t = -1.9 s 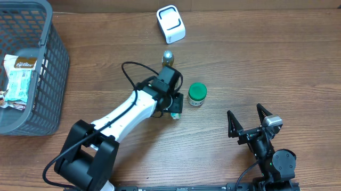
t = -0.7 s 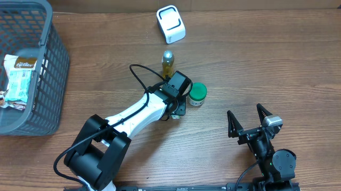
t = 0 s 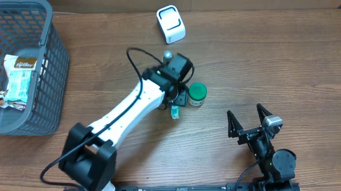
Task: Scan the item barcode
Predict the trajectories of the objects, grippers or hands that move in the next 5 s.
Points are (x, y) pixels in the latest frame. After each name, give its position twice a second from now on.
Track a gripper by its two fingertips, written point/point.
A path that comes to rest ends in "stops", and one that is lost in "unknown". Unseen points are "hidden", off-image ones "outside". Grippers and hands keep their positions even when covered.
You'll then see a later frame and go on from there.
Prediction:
brown and white snack bag: (18, 82) (18, 82) hidden (18, 82) (18, 82) (18, 82) (18, 82) (18, 82) (18, 83) (20, 81) (49, 72)
flat teal packet: (19, 86) (19, 86) hidden (19, 86) (19, 86) (19, 86) (19, 86) (19, 86) (19, 86) (19, 83) (48, 76)
robot's left gripper: (164, 97)/(181, 98) (136, 69)/(151, 72) (28, 38)/(49, 30) outside outside/(7, 64) (1, 83)/(31, 78) (1, 83)/(31, 78) (10, 91)/(38, 86) (15, 93)/(34, 89) (20, 89)/(25, 87) outside

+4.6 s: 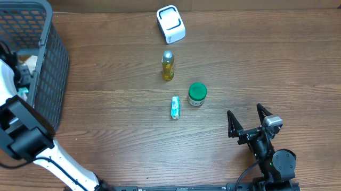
brown and white snack bag: (20, 81) (56, 70) (92, 59) (131, 68) (142, 88) (142, 96) (141, 97) (141, 98) (140, 97) stops
flat teal packet: (20, 83) (55, 74) (91, 66) (129, 74) (144, 90) (145, 94) (145, 94) (145, 94) (139, 93) (135, 91) (134, 92)
robot's left gripper: (16, 85)/(21, 84) outside (62, 32)/(67, 30) (129, 73)/(133, 72) (139, 91)/(143, 90) (137, 97)/(150, 95) (136, 94)/(153, 93) (136, 94)/(153, 92) (140, 91)/(144, 91) (131, 85)/(133, 85) (134, 88)/(143, 88)

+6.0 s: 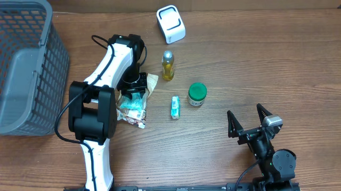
robot's left gripper: (131, 98)/(140, 97) (131, 85)/(137, 84) (127, 91)/(137, 89) (122, 85)/(133, 84) (124, 104)/(134, 103) (122, 102)/(136, 100) (108, 61)/(123, 58) (63, 55)/(91, 47) (57, 58)/(89, 48) stops

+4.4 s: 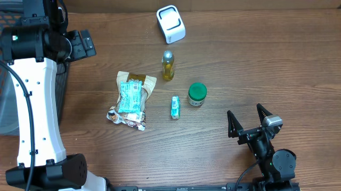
robot's right gripper: (230, 112)/(256, 105) (230, 112)/(256, 105) (230, 112)/(256, 105) (230, 112)/(256, 105) (230, 112)/(256, 105) (230, 112)/(256, 105) (230, 112)/(256, 105) (230, 112)/(256, 105) (231, 111)/(256, 105) (251, 111)/(282, 107) (255, 95)/(289, 93)

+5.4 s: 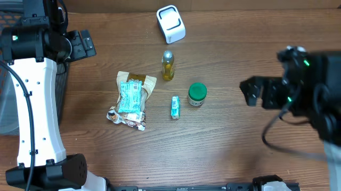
robot's right gripper: (242, 85)/(275, 86) (216, 80)/(242, 86) (195, 84)/(222, 90) (186, 88)/(211, 92) (185, 93)/(210, 97) (187, 95)/(210, 99) (188, 96)/(208, 99) (187, 92)/(210, 99) (188, 91)/(209, 98) (188, 94)/(210, 101) (188, 94)/(209, 101)

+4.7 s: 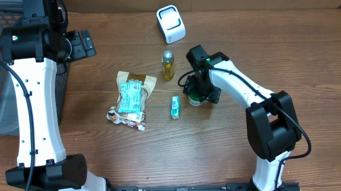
green-lidded jar: (197, 94) (197, 94) (199, 96) (201, 97) (201, 97) (201, 97) (201, 97) (202, 97) (202, 100) (201, 110) (198, 115)
robot's right gripper: (189, 94)/(209, 101) (188, 94)/(207, 102) (193, 97)/(207, 102) (191, 96)/(215, 101) (194, 97)/(215, 102) (191, 96)/(210, 102) (192, 96)/(211, 102) (193, 98)/(211, 103) (197, 102)/(211, 106) (194, 109)/(209, 114) (188, 115)/(204, 121)

